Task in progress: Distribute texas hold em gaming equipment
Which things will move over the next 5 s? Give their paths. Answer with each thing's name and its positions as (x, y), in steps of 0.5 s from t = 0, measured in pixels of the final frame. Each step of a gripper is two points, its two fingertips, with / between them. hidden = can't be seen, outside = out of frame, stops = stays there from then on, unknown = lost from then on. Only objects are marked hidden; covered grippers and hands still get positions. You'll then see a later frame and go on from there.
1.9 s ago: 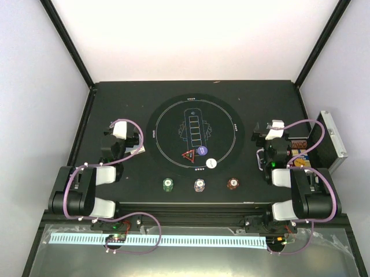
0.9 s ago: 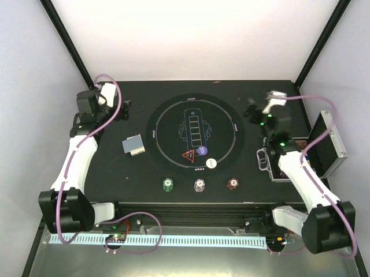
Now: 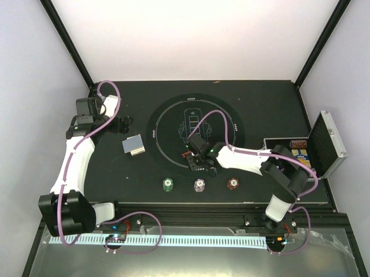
red triangular all-in marker: (189, 155) (187, 155) hidden hidden (159, 136) stops
purple small blind button: hidden hidden (202, 151) (202, 151) (202, 151) hidden hidden hidden (192, 114) stops
robot's left gripper: (112, 115)/(132, 120) (114, 118)/(133, 122) (110, 117)/(129, 121) (107, 118)/(126, 122) (109, 120)/(127, 123) (111, 121)/(128, 124) (111, 120)/(128, 124) (110, 118)/(128, 123) (111, 119)/(128, 123) (112, 121)/(129, 126) (113, 122)/(130, 127)
robot's right gripper: (188, 163)/(196, 160) (187, 160)/(192, 158) (177, 150)/(182, 147) (160, 141)/(165, 138) (178, 142)/(189, 137) (198, 159)/(208, 155) (201, 157)/(208, 155) (198, 136)/(203, 134) (191, 118)/(197, 116) (195, 143)/(207, 138) (205, 167)/(216, 162)

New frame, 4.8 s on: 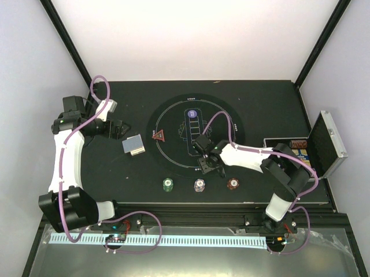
robot's right gripper: (204, 166)/(216, 161) (208, 163)/(216, 160) (216, 162)/(227, 159) (187, 156)/(205, 148) (157, 183)/(174, 170) (164, 189)/(177, 179) (164, 189)/(174, 181) (164, 188)/(174, 180) (164, 186)/(171, 180) (165, 184)/(172, 178) (162, 159)/(170, 154)

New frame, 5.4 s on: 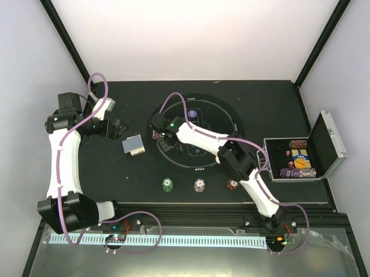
robot's right gripper: (167, 146)/(174, 142) (165, 147)/(172, 143) (165, 147)/(171, 143) (163, 148)/(174, 142) (159, 150)/(174, 139) (158, 185)/(173, 171) (160, 188)/(171, 178) (165, 188)/(172, 181) stops

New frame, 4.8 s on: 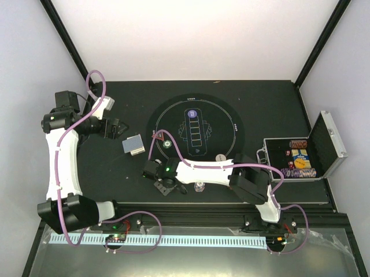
robot's right gripper: (164, 187)/(171, 181) (164, 185)/(170, 179) (179, 140)/(186, 136) (198, 117)/(205, 115) (197, 119)/(208, 116) (193, 112)/(208, 108) (157, 178)/(173, 165) (161, 190)/(172, 179) (162, 192)/(172, 182) (163, 190)/(171, 182) (164, 188)/(170, 182)

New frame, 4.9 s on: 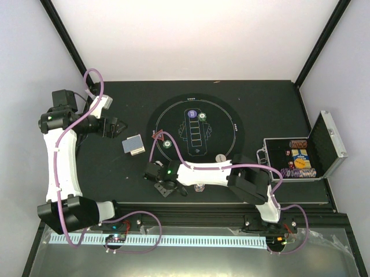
robot's right gripper: (164, 188)/(170, 183) (164, 185)/(170, 179) (195, 163)/(203, 160) (202, 161)/(209, 158) (201, 161)/(213, 156) (186, 165)/(201, 157) (192, 184)/(206, 175) (194, 186)/(205, 180) (195, 185)/(203, 181) (186, 173)/(194, 168) (174, 141)/(181, 137)

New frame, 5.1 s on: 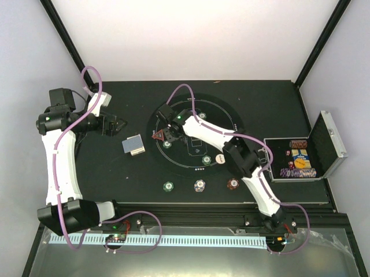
robot's right gripper: (172, 136)/(179, 133) (170, 136)/(177, 133) (167, 134)/(179, 129) (183, 150)/(199, 143) (193, 181)/(209, 174) (190, 187)/(204, 180) (191, 186)/(204, 180) (193, 185)/(202, 181) (194, 186)/(202, 181) (194, 180)/(202, 176) (202, 127)/(210, 125)

